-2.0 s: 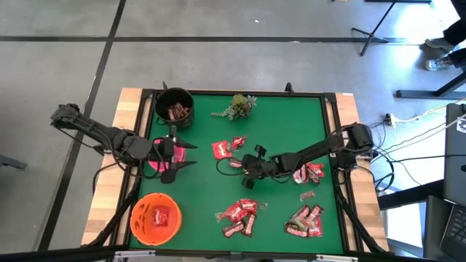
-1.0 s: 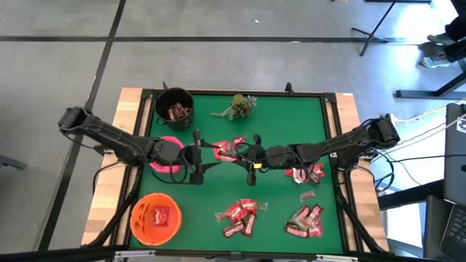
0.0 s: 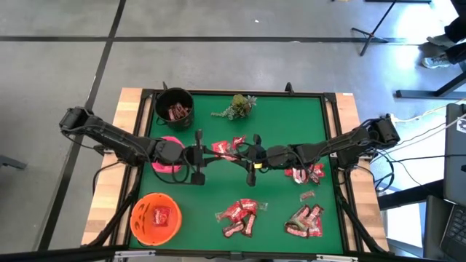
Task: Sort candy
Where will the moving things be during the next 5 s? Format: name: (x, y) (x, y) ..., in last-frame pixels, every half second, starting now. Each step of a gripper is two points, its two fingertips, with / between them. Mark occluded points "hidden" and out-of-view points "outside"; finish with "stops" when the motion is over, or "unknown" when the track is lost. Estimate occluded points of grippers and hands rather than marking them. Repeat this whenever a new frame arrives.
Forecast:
brown Snickers bar: (227, 155) (214, 133) (203, 118) (193, 115) (183, 111) (179, 110) stops
robot's left gripper: (223, 157)/(223, 157) (216, 140)/(216, 140) (187, 109)/(187, 109) (169, 103)/(169, 103) (165, 99)/(169, 102) (172, 99)/(178, 106) (182, 112)/(185, 121) (195, 125)/(196, 135) (206, 130)/(207, 140) (211, 132)/(211, 142) (212, 133)/(212, 144)
robot's right gripper: (231, 159)/(232, 156) (239, 154)/(243, 141) (248, 155)/(252, 143) (248, 156)/(253, 144) (248, 155)/(253, 144) (249, 155)/(254, 143) (258, 151)/(262, 139) (260, 152)/(264, 140) (261, 152)/(265, 140) (261, 154)/(265, 142) (262, 158)/(264, 145)

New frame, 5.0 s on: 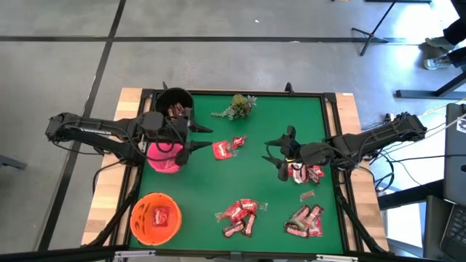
brown Snickers bar: (297, 174) hidden hidden hidden hidden hidden (264, 159) (256, 155) (251, 157) (248, 159) (243, 160)
robot's left gripper: (212, 133)/(212, 144) (202, 134)/(201, 145) (202, 149)/(200, 160) (213, 164)/(211, 175) (215, 170)/(214, 180) (216, 168)/(215, 178) (229, 163)/(228, 174) (239, 154)/(238, 166) (241, 150)/(242, 162) (243, 155)/(242, 166) (243, 154)/(243, 160)
robot's right gripper: (262, 158)/(264, 145) (276, 158)/(279, 147) (296, 173)/(302, 165) (293, 176)/(300, 169) (295, 172)/(298, 169) (285, 167)/(285, 167) (264, 156)/(264, 156) (256, 150)/(256, 150) (251, 153)/(251, 153) (248, 155)/(248, 155) (247, 155)/(247, 155)

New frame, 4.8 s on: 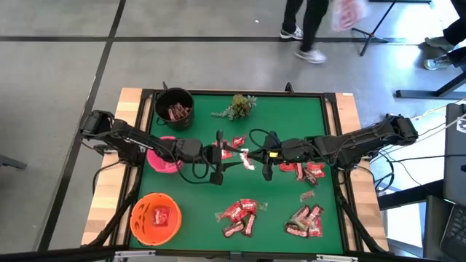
brown Snickers bar: (247, 159) (237, 160) (227, 161) (217, 162) (218, 158) (219, 151) (215, 148) (208, 143) (192, 123) (179, 103) hidden
robot's left gripper: (243, 153)/(242, 162) (243, 157)/(243, 157) (231, 156)/(231, 156) (211, 165)/(211, 166) (216, 162)/(218, 170) (211, 155)/(215, 163) (209, 157)/(212, 161) (214, 160)/(214, 160) (184, 125)/(184, 125) (175, 103)/(175, 103) (173, 98)/(176, 102)
robot's right gripper: (247, 155)/(247, 155) (247, 155)/(247, 155) (246, 157)/(249, 148) (246, 153)/(250, 141) (248, 154)/(251, 143) (249, 155)/(253, 144) stops

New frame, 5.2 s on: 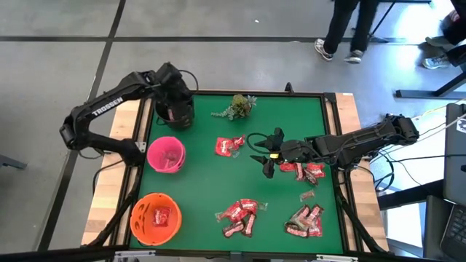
robot's left gripper: (181, 100)/(185, 106) (204, 127)/(203, 135) (204, 135)/(204, 142) (207, 140)/(207, 147) (207, 142)/(207, 149) (208, 140)/(207, 147) (209, 137)/(209, 144) stops
robot's right gripper: (251, 156)/(254, 145) (249, 157)/(253, 146) (243, 154)/(249, 144) (240, 148)/(245, 138) (239, 148)/(244, 139) (239, 149)/(244, 140) (239, 150)/(245, 141) (239, 152)/(245, 144) (240, 149)/(246, 141) stops

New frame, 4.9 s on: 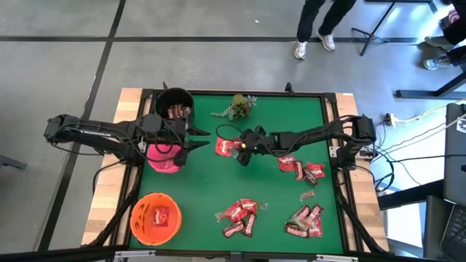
small clear-wrapped candy: (234, 151) (234, 151) (234, 151) (234, 151) (236, 152) (234, 164) (233, 166) (232, 167) (232, 167) hidden hidden
robot's right gripper: (236, 148)/(242, 140) (238, 151)/(243, 143) (239, 154)/(244, 146) (240, 156)/(245, 148) (243, 156)/(243, 156) (241, 156)/(242, 156) (235, 164)/(240, 155) (231, 163)/(235, 155) (229, 163)/(234, 153) (232, 162)/(234, 158) (232, 158)/(233, 158)

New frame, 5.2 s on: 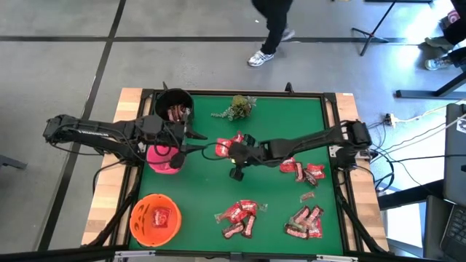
small clear-wrapped candy: hidden (221, 155) (221, 155) hidden hidden hidden hidden hidden hidden (171, 159) (171, 159)
robot's left gripper: (207, 140)/(206, 147) (218, 148)/(217, 155) (224, 151)/(223, 158) (222, 154)/(222, 154) (188, 141)/(188, 141) (168, 146)/(168, 146) (167, 148)/(167, 148) (168, 150)/(168, 150) (170, 150)/(170, 153) (170, 150)/(171, 157) (185, 148)/(185, 156)
robot's right gripper: (230, 157)/(230, 157) (223, 154)/(223, 154) (223, 154)/(223, 154) (225, 159)/(226, 156) (244, 156)/(248, 146) (244, 154)/(249, 144) (244, 154)/(248, 144) (244, 154)/(248, 144) (244, 154)/(248, 144) (244, 154)/(248, 144) (259, 155)/(263, 146)

